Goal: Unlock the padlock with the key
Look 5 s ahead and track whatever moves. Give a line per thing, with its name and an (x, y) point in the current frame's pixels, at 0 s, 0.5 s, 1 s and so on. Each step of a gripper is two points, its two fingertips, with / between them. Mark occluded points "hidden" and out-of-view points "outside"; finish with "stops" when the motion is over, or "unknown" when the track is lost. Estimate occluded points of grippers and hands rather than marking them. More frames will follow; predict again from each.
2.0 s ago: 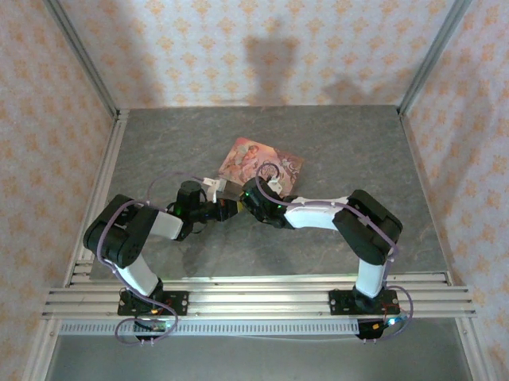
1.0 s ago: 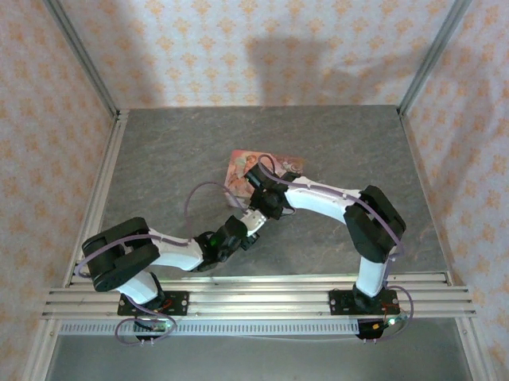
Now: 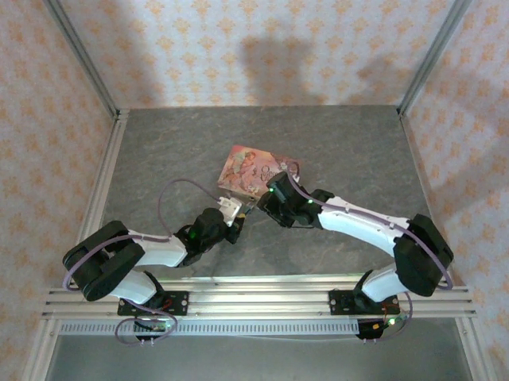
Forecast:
pink illustrated box: (258, 175) (258, 175) (259, 174) (261, 173) (267, 170) (271, 167) (273, 164) stops
small silver key: (245, 213) hidden hidden (249, 215) (257, 212) hidden hidden hidden hidden hidden hidden
robot's left gripper: (243, 215)/(243, 215) (244, 214)/(244, 215) (244, 214)/(244, 214) (239, 211)/(245, 215) (225, 208)/(233, 212) (218, 209)/(227, 213) (211, 211)/(220, 214) (207, 213)/(216, 217) (207, 211)/(216, 215) (219, 201)/(229, 205) (219, 200)/(229, 204)
robot's right gripper: (262, 205)/(273, 214) (250, 206)/(259, 215) (247, 211)/(248, 211) (251, 212)/(251, 212) (263, 203)/(264, 203) (268, 203)/(268, 203) (269, 194)/(270, 194) (273, 192)/(274, 192) (277, 191)/(278, 192) stops

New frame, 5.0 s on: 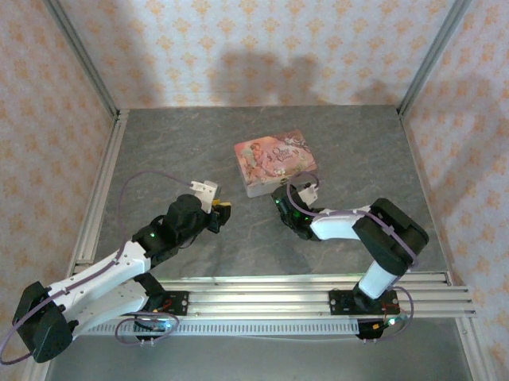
robot's left gripper: (219, 200)/(229, 204) (220, 201)/(230, 205) (219, 192)/(229, 196) (201, 186)/(227, 194) (190, 191)/(219, 198) (177, 184)/(206, 186) (159, 172)/(189, 171) (154, 182)/(183, 183) (160, 181)/(188, 182) (155, 179)/(183, 178) (155, 179)/(183, 178)
robot's right gripper: (282, 192)/(282, 192) (281, 179)/(281, 180) (288, 189)/(288, 190) (268, 213)/(268, 213) (260, 222)/(276, 224) (310, 181)/(340, 189) (352, 176)/(382, 187) (352, 180)/(380, 189) (351, 171)/(378, 181) stops

